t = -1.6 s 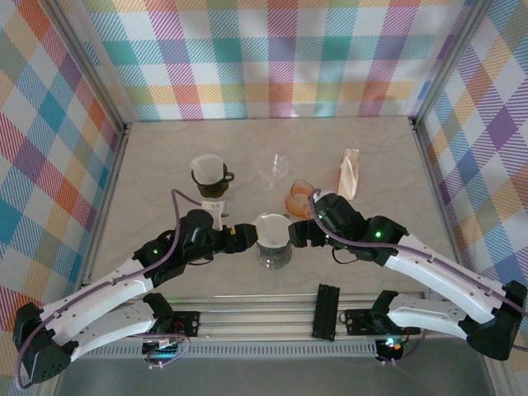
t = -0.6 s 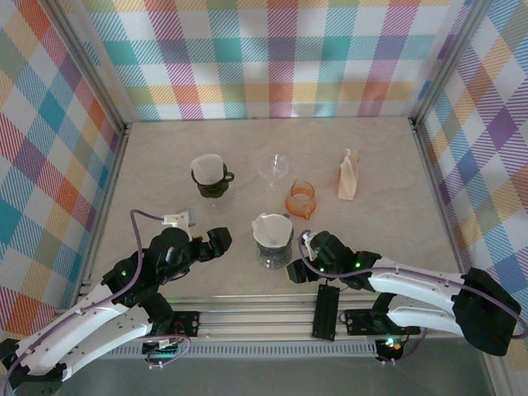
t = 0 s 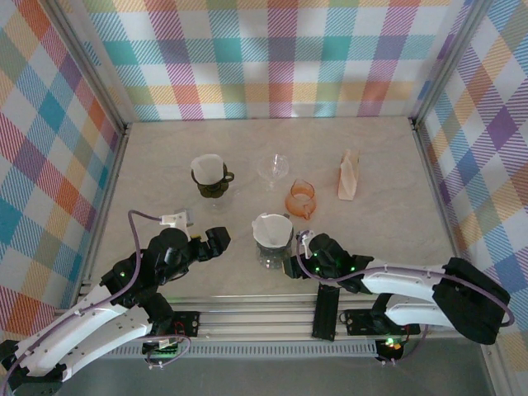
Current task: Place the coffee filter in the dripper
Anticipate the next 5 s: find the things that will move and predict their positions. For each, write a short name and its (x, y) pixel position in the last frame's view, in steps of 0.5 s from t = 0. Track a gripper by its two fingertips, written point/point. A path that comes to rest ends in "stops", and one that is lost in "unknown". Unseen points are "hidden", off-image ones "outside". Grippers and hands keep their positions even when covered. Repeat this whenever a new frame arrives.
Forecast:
grey glass server with lined dripper: (273, 241) (262, 227) (252, 213) (247, 205) stops
orange glass pitcher: (301, 200) (301, 200) (301, 200) (301, 200) (301, 200) (301, 200) (301, 200) (302, 206) (291, 233) (282, 260) (274, 260)
robot's left gripper: (201, 236)/(226, 230) (197, 236)/(221, 230) (193, 236)/(217, 230) (192, 239)/(216, 233) (192, 242)/(217, 235) (196, 245)/(221, 238) stops
robot's right gripper: (284, 264)/(295, 259) (275, 257)/(286, 252) (260, 237)/(271, 234) (253, 228)/(265, 224) (270, 230)/(288, 227) (305, 194)/(325, 198) (308, 190)/(320, 193) (315, 199)/(317, 199) (303, 225)/(306, 225) (289, 248)/(292, 246) (276, 248)/(285, 243)

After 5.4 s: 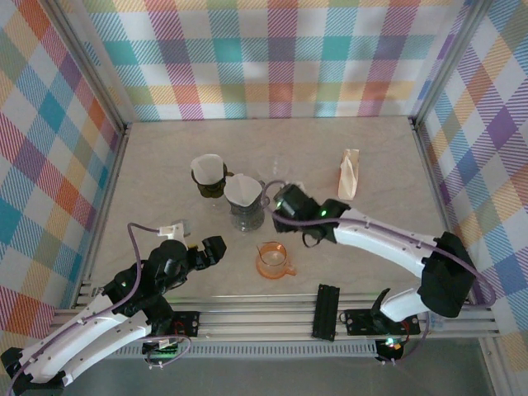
clear dripper: (273, 170) (273, 170) (273, 170) (285, 173) (305, 190) (299, 221) (279, 243) (273, 246) stops
robot's right gripper: (280, 217)/(300, 212) (280, 167)/(300, 169) (281, 167)/(291, 169) (293, 171)/(294, 171) (325, 184)/(326, 184) (319, 215)/(320, 215) (292, 235)/(293, 235) (286, 238)/(287, 238) (276, 238)/(295, 235) (291, 219)/(312, 216) (332, 187)/(347, 189)

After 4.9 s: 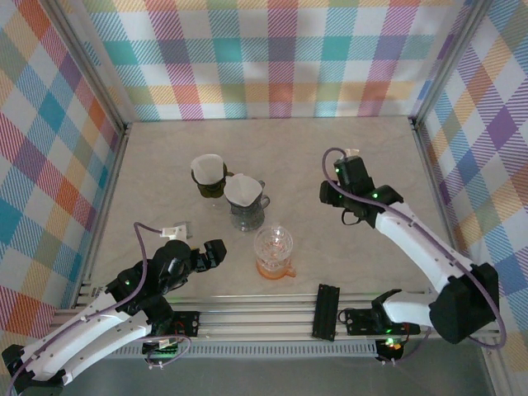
white paper coffee filter: (349, 173) (349, 173) (349, 173) (349, 173) (351, 173) (341, 189) (306, 218) (287, 233) (283, 238) (280, 243) (273, 240)
robot's left gripper: (196, 249)/(221, 243) (196, 249)/(222, 243) (197, 249)/(223, 243) (197, 249)/(223, 243) (197, 249)/(223, 243) (196, 247)/(222, 242) (196, 246)/(222, 240) (195, 246)/(221, 241) (204, 242)/(229, 238) (224, 237)/(247, 235) (233, 235)/(254, 234)
robot's right gripper: (326, 190)/(341, 192) (340, 171)/(350, 173) (349, 168)/(357, 169) (350, 170)/(356, 170) (357, 167)/(357, 167) (349, 185)/(350, 185) (312, 209)/(313, 209) (296, 224)/(296, 224) (290, 226)/(290, 226) (277, 229)/(289, 227) (280, 232)/(283, 231)

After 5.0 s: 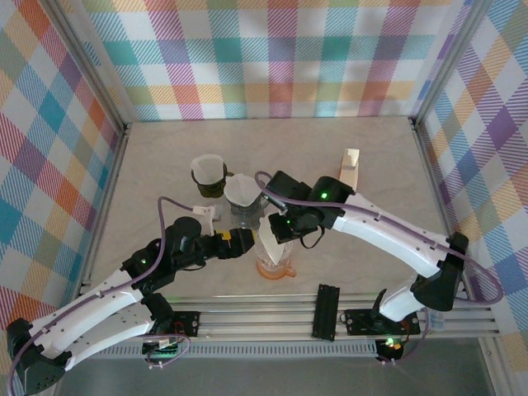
robot's right gripper: (280, 232)/(283, 231) (280, 232)/(280, 232) (283, 230)/(284, 230) (280, 234)/(281, 233) (279, 234)/(280, 233) (284, 232)/(295, 227) (290, 235)/(291, 235) (289, 236)/(289, 236) (276, 239)/(299, 230) (273, 242)/(296, 235) (273, 246)/(296, 238)

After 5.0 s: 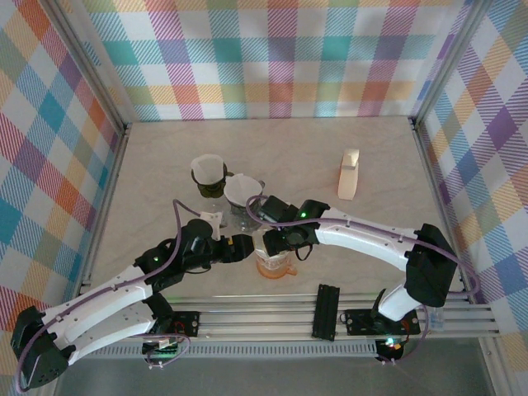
robot's right gripper: (273, 246)/(296, 238) (273, 246)/(296, 238) (273, 244)/(297, 237) (275, 247)/(299, 240) (276, 249)/(299, 242) (275, 249)/(299, 242) (275, 245)/(300, 238) (285, 237)/(309, 232) (285, 237)/(311, 231) (281, 232)/(307, 225) (281, 232)/(307, 225)

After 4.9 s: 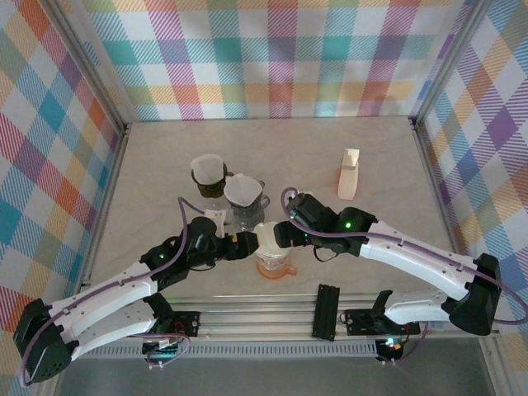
dark green lined dripper on clear glass: (211, 178) (211, 178) (211, 178) (211, 178) (211, 178) (212, 178) (213, 177) (220, 174) (232, 170) stops
robot's left gripper: (242, 241)/(258, 239) (240, 238)/(257, 237) (212, 228)/(234, 226) (163, 219)/(186, 208) (181, 212)/(181, 212) (193, 207)/(193, 207) (198, 205)/(198, 204) (206, 195)/(206, 195) (219, 188)/(219, 188) (210, 185)/(210, 185) (191, 184)/(191, 184)
robot's right gripper: (281, 232)/(307, 225) (281, 231)/(307, 224) (287, 224)/(314, 217) (291, 230)/(318, 223) (295, 228)/(321, 221) (301, 229)/(327, 221) (305, 231)/(332, 224) (305, 232)/(332, 225) (306, 233)/(334, 227) (306, 232)/(334, 227) (303, 229)/(333, 224)

